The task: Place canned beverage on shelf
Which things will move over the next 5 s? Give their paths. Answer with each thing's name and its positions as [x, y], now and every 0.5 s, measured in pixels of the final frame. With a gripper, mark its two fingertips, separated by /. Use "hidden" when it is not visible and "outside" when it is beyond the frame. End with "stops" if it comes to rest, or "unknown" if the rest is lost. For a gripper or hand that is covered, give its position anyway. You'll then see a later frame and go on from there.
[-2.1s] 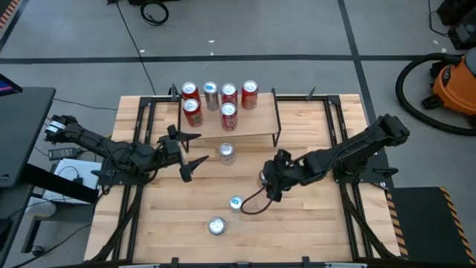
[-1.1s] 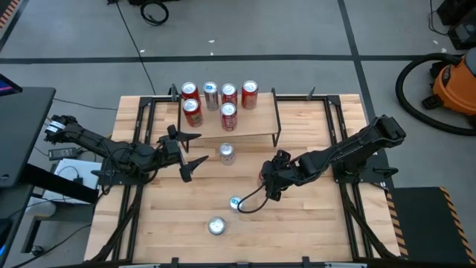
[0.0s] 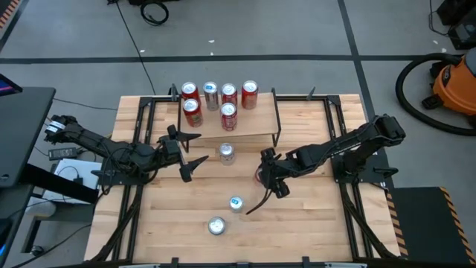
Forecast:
red soda can: [263, 176] [263, 173] [264, 171] [263, 168] [260, 163] [255, 142] [251, 118] [250, 110] stops
robot's right gripper: [265, 184]/[260, 167] [265, 183]/[261, 164] [260, 181]/[265, 163] [260, 176]/[265, 162] [255, 171]/[258, 156] [250, 144]/[253, 128] [247, 117]/[252, 103] [247, 116]/[252, 103] [249, 115]/[254, 99] [253, 117]/[259, 101] [259, 115]/[266, 98]

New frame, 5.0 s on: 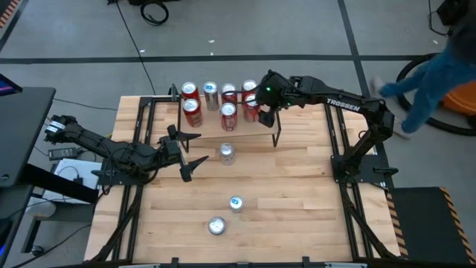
robot's right gripper: [259, 115]/[266, 98] [260, 122]/[264, 106] [254, 126]/[255, 109] [252, 125]/[256, 109] [253, 118]/[261, 104] [253, 124]/[260, 106] [238, 115]/[244, 97] [236, 102]/[244, 85] [241, 102]/[250, 86] stops

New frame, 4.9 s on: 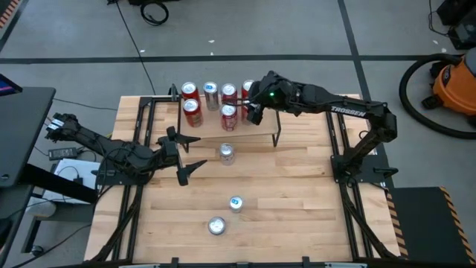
robot's left gripper: [201, 139]/[207, 161] [201, 140]/[207, 161] [202, 140]/[208, 161] [203, 142]/[208, 163] [203, 141]/[208, 162] [203, 141]/[208, 162] [208, 150]/[211, 172] [216, 160]/[216, 182] [222, 167]/[224, 187] [228, 168]/[233, 186] [228, 174]/[233, 192]
robot's right gripper: [244, 104]/[253, 87] [244, 138]/[250, 120] [249, 183]/[251, 162] [243, 195]/[246, 175] [236, 211]/[235, 190] [234, 214]/[233, 194] [237, 211]/[235, 192] [244, 201]/[243, 182] [246, 204]/[246, 185] [243, 204]/[245, 186] [241, 200]/[243, 182]

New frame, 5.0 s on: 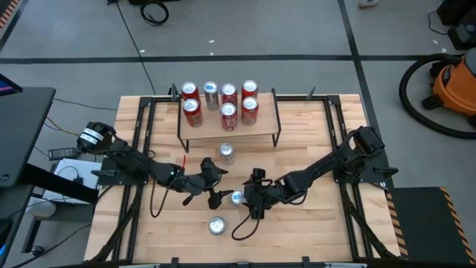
slim blue and silver can: [237, 199] [228, 197] [229, 196] [229, 196] [229, 195] [230, 180] [232, 165] [233, 150] [238, 154] [244, 158] [250, 164]
robot's left gripper: [228, 174]/[233, 192] [225, 176]/[229, 195] [228, 176]/[225, 195] [230, 180]/[222, 195] [225, 181]/[217, 193] [224, 173]/[221, 184] [225, 154]/[229, 165] [221, 143]/[229, 152] [225, 141]/[234, 150] [226, 141]/[236, 151] [243, 160]/[248, 177]
robot's right gripper: [241, 200]/[243, 182] [240, 196]/[242, 179] [250, 196]/[251, 178] [258, 201]/[259, 184] [256, 203]/[258, 185] [260, 196]/[262, 177] [258, 182]/[262, 163] [243, 163]/[250, 145] [238, 156]/[244, 137] [238, 150]/[242, 137] [245, 167]/[246, 152]

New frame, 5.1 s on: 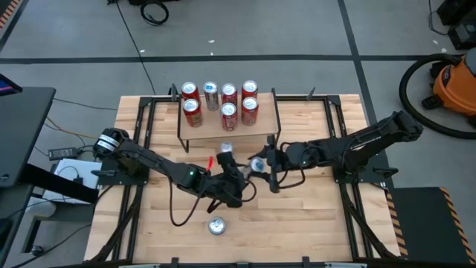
slim blue and silver can: [252, 167] [260, 187] [261, 185] [260, 185] [247, 184] [230, 178] [216, 167] [217, 163] [217, 161] [218, 160] [217, 154]
robot's left gripper: [245, 166]/[249, 183] [251, 178]/[251, 196] [257, 183]/[256, 199] [255, 182]/[255, 195] [241, 177]/[241, 189] [225, 171]/[226, 184] [214, 160]/[217, 173] [215, 158]/[218, 170] [216, 155]/[219, 167] [215, 152]/[220, 169] [197, 152]/[201, 170]
robot's right gripper: [248, 171]/[248, 157] [258, 194]/[252, 180] [258, 196]/[252, 182] [256, 191]/[252, 175] [257, 182]/[257, 161] [248, 185]/[248, 164] [224, 172]/[225, 149] [217, 171]/[215, 148] [213, 168]/[212, 151] [214, 167]/[213, 152] [211, 160]/[210, 144]

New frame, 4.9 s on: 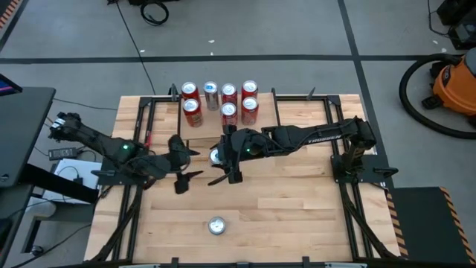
slim blue and silver can: [217, 159] [218, 136] [217, 128] [215, 135] [213, 136] [212, 135] [212, 134] [213, 131] stops
robot's left gripper: [201, 153]/[205, 171] [190, 148]/[193, 167] [193, 144]/[198, 161] [202, 145]/[209, 161] [204, 149]/[211, 163] [202, 144]/[208, 158] stops
robot's right gripper: [212, 164]/[211, 148] [210, 142]/[209, 128] [211, 138]/[210, 123] [211, 143]/[209, 128] [208, 144]/[208, 129] [207, 140]/[206, 125] [208, 138]/[207, 123] [209, 135]/[210, 119] [209, 133]/[210, 117] [209, 134]/[210, 116] [211, 135]/[210, 121]

